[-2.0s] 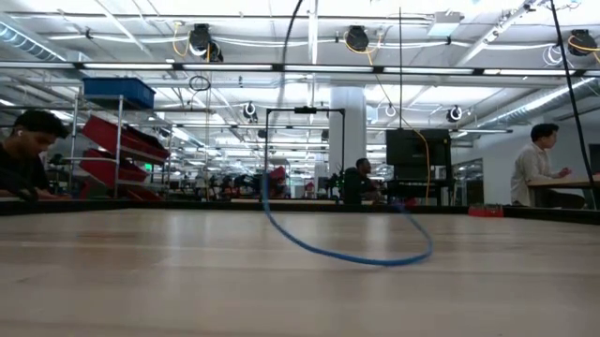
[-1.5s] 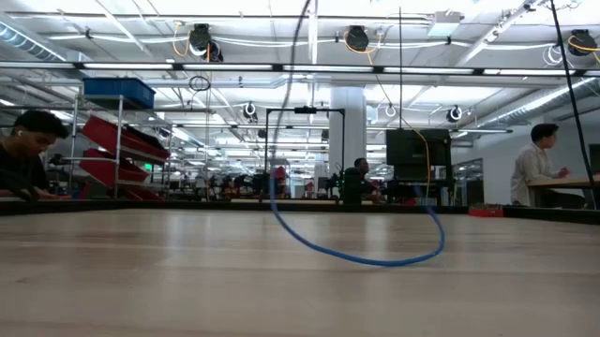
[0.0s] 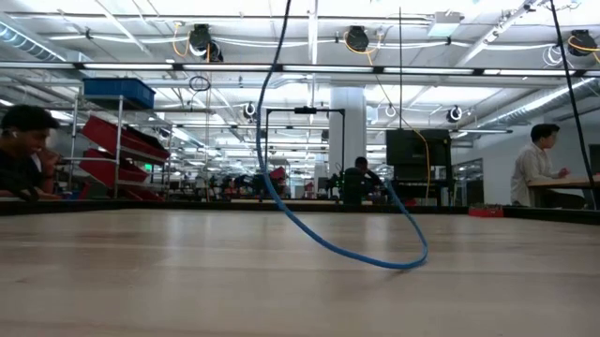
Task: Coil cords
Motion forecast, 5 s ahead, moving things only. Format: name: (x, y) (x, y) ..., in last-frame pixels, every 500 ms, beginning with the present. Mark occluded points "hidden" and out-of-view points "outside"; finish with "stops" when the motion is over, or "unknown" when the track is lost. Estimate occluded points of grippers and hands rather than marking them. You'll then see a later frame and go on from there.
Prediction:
blue cable: (283, 206) (314, 245) (380, 223) (380, 208) (372, 198) (316, 213) (403, 279) (439, 275) (475, 271) (489, 270) (489, 270)

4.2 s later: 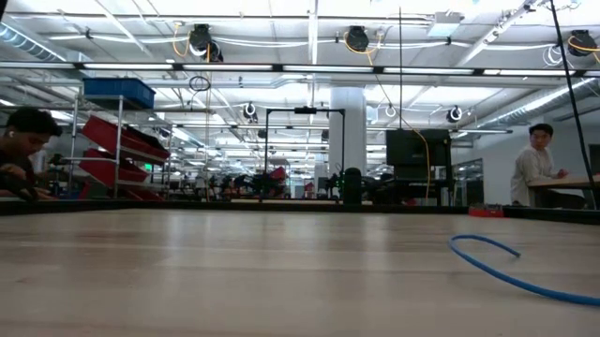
blue cable: (489, 270) (489, 270) (489, 270) (489, 270) (496, 270) (506, 271) (522, 250) (562, 198) (502, 188) (418, 190) (338, 159)

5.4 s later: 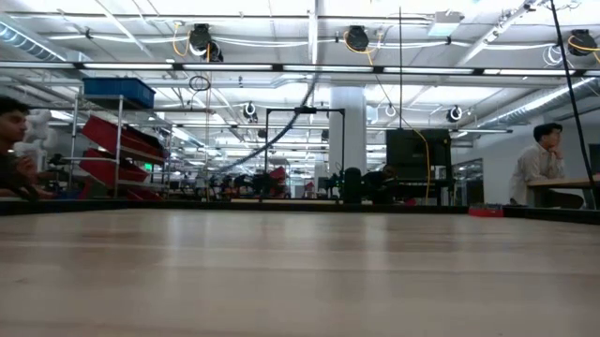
blue cable: (292, 122) (347, 64) (407, 120) (467, 177) (514, 221) (506, 215) hidden hidden hidden hidden hidden

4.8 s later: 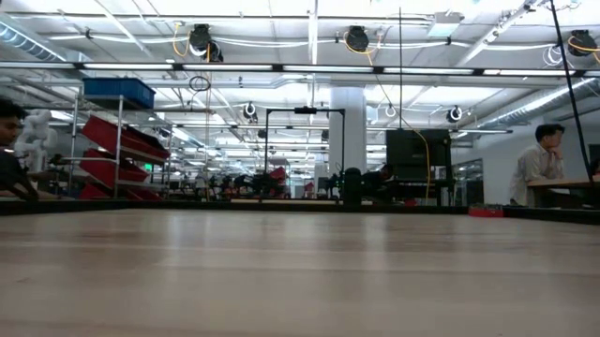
blue cable: hidden hidden hidden hidden hidden hidden hidden (547, 167) (404, 117) (287, 76) (259, 68)

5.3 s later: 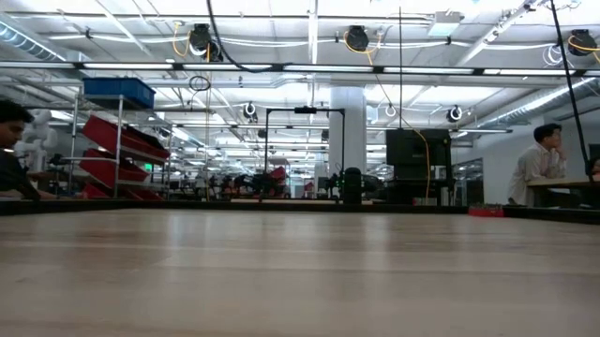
blue cable: (228, 57) (272, 42) (295, 9) (323, 3) hidden hidden hidden hidden hidden hidden hidden

